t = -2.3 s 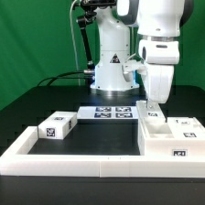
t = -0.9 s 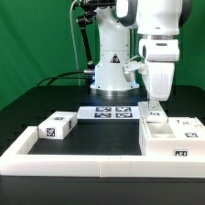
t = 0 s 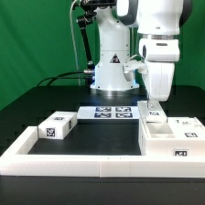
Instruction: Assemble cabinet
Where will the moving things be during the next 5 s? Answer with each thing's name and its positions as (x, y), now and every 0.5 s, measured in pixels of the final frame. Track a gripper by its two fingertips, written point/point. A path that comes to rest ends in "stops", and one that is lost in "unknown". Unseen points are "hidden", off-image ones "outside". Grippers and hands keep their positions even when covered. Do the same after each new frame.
white cabinet door panel: (152, 111) (152, 111) (150, 112) (148, 112) (148, 112) (148, 113) (151, 117) (155, 121) (159, 126) (161, 129) (161, 129)
gripper: (151, 108)/(151, 107) (152, 109)/(152, 108) (151, 110)/(150, 109) (147, 110)/(146, 109) (147, 109)/(146, 108) (147, 110)/(147, 109) (150, 114)/(150, 113) (153, 119)/(153, 118) (159, 124)/(158, 123) (161, 128)/(160, 127) (161, 128)/(159, 126)

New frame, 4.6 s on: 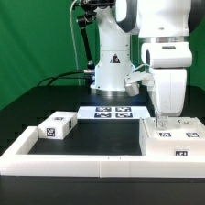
gripper: (161, 128)/(160, 127) (161, 129)/(158, 125) (161, 128)/(151, 116) (151, 108)/(145, 103) (145, 103)/(146, 99) (137, 104)/(153, 100) (137, 108)/(165, 103) (136, 108)/(168, 104) (146, 120)/(180, 116) (145, 121)/(180, 117) (144, 129)/(180, 127)

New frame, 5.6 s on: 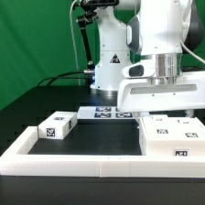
white cabinet door panel: (160, 126) (160, 126) (160, 126) (160, 127) (161, 129) (161, 129) (161, 129) (160, 127) (158, 122) (157, 119) (158, 117)
white cabinet body: (175, 138) (175, 138) (175, 138) (175, 138) (175, 138) (175, 138) (174, 138) (173, 135) (171, 130) (170, 125) (171, 122)
gripper: (145, 132)/(181, 130) (144, 134)/(179, 132) (144, 134)/(179, 132) (144, 137)/(179, 135) (145, 138)/(181, 135) (146, 138)/(181, 135) (157, 137)/(170, 136) (163, 137)/(163, 137) (161, 124)/(161, 124) (161, 99)/(162, 99) (162, 98)/(162, 98)

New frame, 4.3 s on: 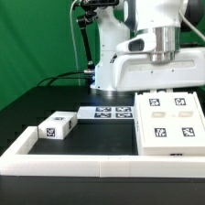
white cabinet door panel: (157, 119) (158, 118) (159, 117) (160, 117) (161, 126) (161, 131) stops
white cabinet body: (170, 127) (171, 123) (172, 121) (173, 120) (175, 124) (175, 126) stops
gripper: (160, 111)/(160, 111) (162, 98)/(162, 98) (165, 91)/(165, 91) (169, 85)/(169, 85) (161, 85)/(162, 85) (170, 84)/(170, 84) (153, 91)/(173, 89) (106, 99)/(144, 98) (92, 102)/(129, 101) (58, 106)/(94, 106) (37, 111)/(72, 111)

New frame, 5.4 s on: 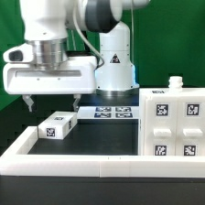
white rectangular cabinet top block: (58, 125) (58, 125) (58, 125) (58, 125) (60, 123) (81, 106) (104, 91) (121, 81) (137, 70) (155, 64) (164, 66)
gripper: (35, 111)/(70, 111) (42, 113)/(74, 113) (41, 120)/(73, 121) (45, 123)/(69, 123) (46, 123)/(68, 123) (67, 105)/(91, 104) (97, 85)/(123, 84) (99, 85)/(125, 84) (121, 69)/(150, 67) (138, 62)/(167, 59) (152, 61)/(184, 58)

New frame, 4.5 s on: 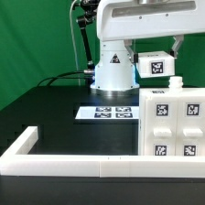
white cabinet door panel: (161, 131) (161, 131) (162, 130) (162, 130) (162, 130) (163, 131) (164, 131) (164, 131) (166, 131) stops
white cabinet body: (174, 126) (174, 126) (175, 126) (175, 126) (175, 126) (176, 126) (176, 126) (176, 126) (179, 126) stops
white rectangular cabinet top block: (155, 64) (164, 66) (173, 68) (181, 70) (180, 75) (180, 77) (180, 77) (178, 77) stops
gripper: (138, 62)/(167, 59) (152, 61)/(184, 58) (164, 66)/(197, 63) (162, 68)/(195, 65) (160, 75)/(192, 72) (161, 75)/(193, 72) (161, 75)/(194, 72) (161, 74)/(195, 73) (164, 73)/(196, 74) (169, 72)/(192, 76) (174, 72)/(186, 77)

